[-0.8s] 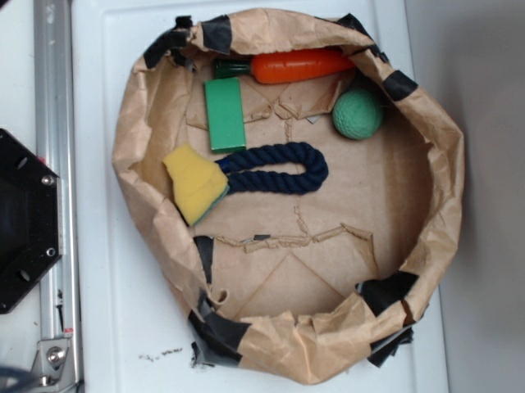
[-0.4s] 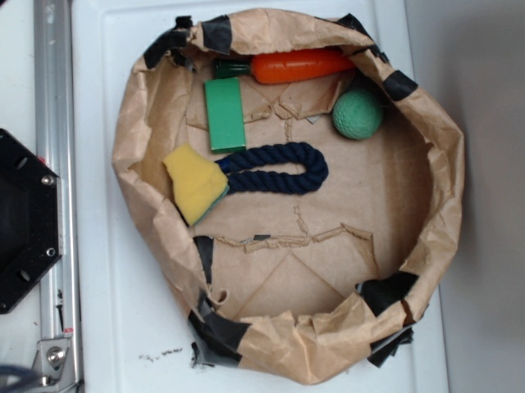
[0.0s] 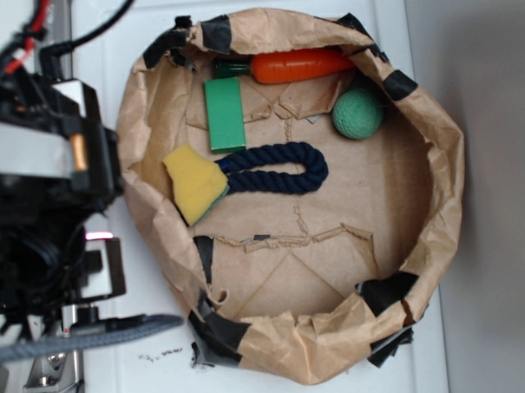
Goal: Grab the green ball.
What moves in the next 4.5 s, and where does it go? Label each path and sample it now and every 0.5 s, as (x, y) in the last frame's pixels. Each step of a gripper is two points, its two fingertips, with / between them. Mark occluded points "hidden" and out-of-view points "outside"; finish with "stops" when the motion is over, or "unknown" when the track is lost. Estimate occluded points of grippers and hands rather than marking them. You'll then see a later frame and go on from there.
green ball: (358, 115) (358, 115) (358, 115) (358, 115) (358, 115) (361, 114) (366, 113) (369, 119) (355, 147) (304, 193)
orange toy carrot: (287, 66) (287, 66) (287, 66) (287, 66) (287, 63) hidden hidden hidden hidden (264, 82)
brown paper bag: (289, 195) (289, 195) (289, 195) (289, 195) (287, 190) (290, 186) (292, 185) (293, 186) (288, 190) (289, 194)
black robot gripper: (86, 111)/(107, 262) (120, 100)/(153, 247) (199, 92)/(236, 211) (252, 101)/(282, 207) (307, 70)/(330, 165) (330, 65)/(349, 153) (349, 71)/(364, 143) (358, 94)/(368, 143) (342, 122)/(349, 171) (289, 167)/(291, 218)

